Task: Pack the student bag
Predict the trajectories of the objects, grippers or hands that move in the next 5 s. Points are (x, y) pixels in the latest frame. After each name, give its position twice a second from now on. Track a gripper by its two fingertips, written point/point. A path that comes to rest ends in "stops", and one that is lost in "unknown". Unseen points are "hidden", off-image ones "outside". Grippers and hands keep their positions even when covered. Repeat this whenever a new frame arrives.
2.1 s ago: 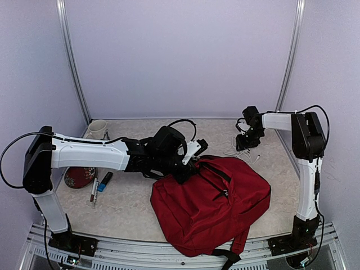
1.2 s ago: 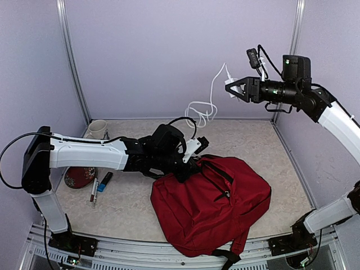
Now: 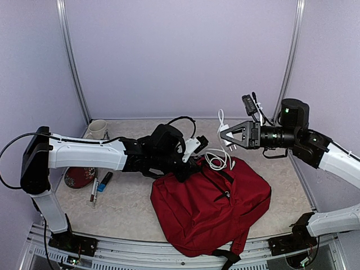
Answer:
white charger with cable: (223, 146) (218, 162) (215, 178) (215, 180) (212, 182) (214, 177) (214, 173) (217, 169) (223, 161) (231, 147) (226, 152)
robot's left gripper: (200, 170)/(200, 170) (199, 170)/(199, 170) (201, 171)/(201, 171) (203, 170)/(203, 170) (192, 157)/(201, 166) (191, 149)/(200, 157) (191, 161)/(200, 169) (191, 165)/(198, 172) (192, 162)/(200, 175) (210, 173)/(207, 186) (203, 173)/(200, 189)
robot's right gripper: (221, 134)/(223, 136) (214, 153)/(219, 155) (210, 177)/(217, 177) (210, 175)/(218, 172) (205, 179)/(210, 175) (209, 168)/(221, 159) (209, 172)/(227, 164) (217, 173)/(226, 170) (227, 164)/(233, 163) (225, 151)/(229, 150) (224, 155)/(228, 155)

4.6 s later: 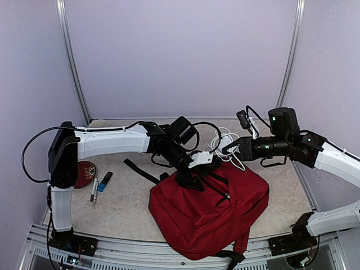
red backpack: (208, 206) (208, 206) (208, 206) (208, 206) (208, 206) (208, 206) (207, 205) (206, 204) (206, 202) (204, 200) (201, 198)
white charger with cable: (227, 146) (225, 154) (222, 161) (216, 166) (216, 168) (225, 155) (228, 150) (224, 156) (220, 161) (215, 162) (209, 161)
robot's left gripper: (206, 177)/(203, 191) (199, 176)/(197, 186) (193, 178)/(193, 178) (199, 158)/(197, 173) (196, 172)/(194, 182) (193, 168)/(192, 175) (194, 173)/(194, 173) (196, 170)/(196, 171) (196, 164)/(196, 164) (198, 148)/(198, 148) (196, 156)/(196, 156)
robot's right gripper: (224, 150)/(227, 150) (223, 160)/(227, 160) (216, 168)/(219, 168) (214, 171)/(218, 172) (214, 173)/(218, 174) (218, 164)/(223, 166) (227, 154)/(231, 155) (204, 172)/(208, 172) (212, 175)/(216, 174) (217, 147)/(220, 147) (203, 168)/(206, 168)

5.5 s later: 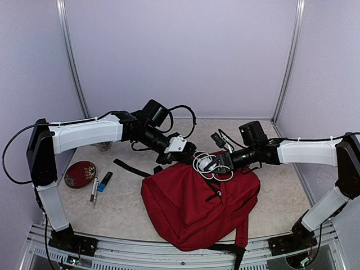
red backpack: (199, 200) (199, 203) (198, 208) (197, 205) (196, 205) (197, 204) (204, 200) (212, 196) stops
white charger with cable: (208, 165) (206, 169) (203, 172) (204, 168) (199, 172) (198, 175) (198, 176) (203, 172) (212, 169) (218, 172) (221, 170)
robot's left gripper: (191, 164)/(191, 164) (192, 168)/(192, 168) (190, 165)/(190, 165) (193, 146)/(191, 156) (163, 133)/(174, 156) (148, 224)/(151, 228) (152, 191)/(157, 195) (163, 120)/(173, 125) (186, 165)/(199, 173) (197, 172)/(213, 180) (201, 177)/(211, 182)
robot's right gripper: (205, 170)/(208, 170) (200, 174)/(203, 174) (190, 182)/(192, 181) (193, 177)/(196, 177) (193, 181)/(195, 181) (194, 184)/(196, 183) (196, 187)/(199, 186) (198, 180)/(202, 181) (210, 173)/(214, 174) (216, 178)/(220, 179) (219, 174)/(223, 176)

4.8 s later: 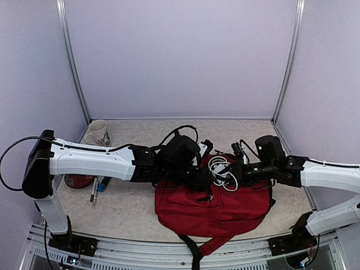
red backpack: (212, 196) (212, 196) (212, 195) (211, 194) (209, 192) stops
white charger with cable: (221, 172) (220, 168) (214, 172) (214, 167) (206, 165) (205, 165) (204, 165) (205, 163) (203, 169) (202, 168) (205, 165)
robot's left gripper: (201, 175)/(213, 181) (201, 180)/(202, 180) (200, 170)/(200, 170) (212, 161)/(212, 161) (198, 156)/(198, 156) (190, 158)/(190, 158) (189, 157)/(190, 157) (190, 157)/(190, 157) (190, 158)/(190, 158) (182, 152)/(193, 159) (185, 157)/(200, 168)
robot's right gripper: (217, 176)/(221, 178) (215, 173)/(219, 175) (209, 179)/(213, 181) (197, 168)/(201, 171) (192, 161)/(197, 163) (195, 160)/(210, 156) (201, 164)/(219, 151) (207, 152)/(227, 133) (203, 164)/(222, 146) (197, 167)/(219, 154) (196, 164)/(219, 153)

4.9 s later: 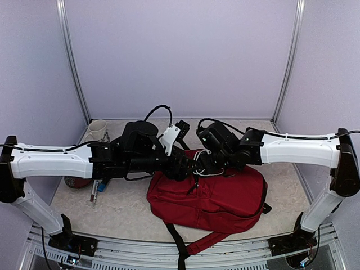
white charger with cable: (204, 165) (208, 165) (207, 165) (207, 168) (212, 170) (212, 170) (211, 169) (214, 170) (213, 172) (204, 169) (202, 168)
robot's left gripper: (185, 154)/(199, 165) (196, 159)/(201, 162) (197, 157)/(197, 157) (200, 164)/(200, 164) (206, 164)/(206, 164) (198, 166)/(199, 166) (199, 166)/(199, 166) (192, 154)/(204, 163) (192, 165)/(194, 166) (201, 160)/(201, 160) (199, 156)/(199, 156)
robot's right gripper: (197, 164)/(219, 153) (200, 163)/(223, 153) (205, 165)/(227, 154) (205, 155)/(226, 147) (207, 161)/(220, 150) (211, 156)/(222, 146) (215, 168)/(216, 168) (224, 172)/(224, 172) (222, 176)/(222, 176) (198, 168)/(198, 168) (194, 158)/(200, 159)

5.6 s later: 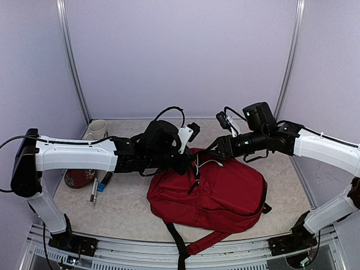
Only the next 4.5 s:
robot's left gripper: (195, 157)/(195, 157) (195, 157)/(195, 157) (195, 158)/(195, 158) (197, 156)/(197, 156) (197, 153)/(197, 153) (195, 155)/(195, 155) (197, 156)/(197, 156) (196, 156)/(197, 157) (159, 141)/(179, 149) (108, 165)/(122, 165)
robot's right gripper: (206, 152)/(216, 151) (216, 168)/(222, 166) (214, 166)/(215, 166) (191, 164)/(192, 164) (194, 161)/(204, 159) (213, 149)/(222, 146) (211, 167)/(214, 166) (201, 162)/(201, 162) (211, 153)/(222, 149) (229, 158)/(242, 152)

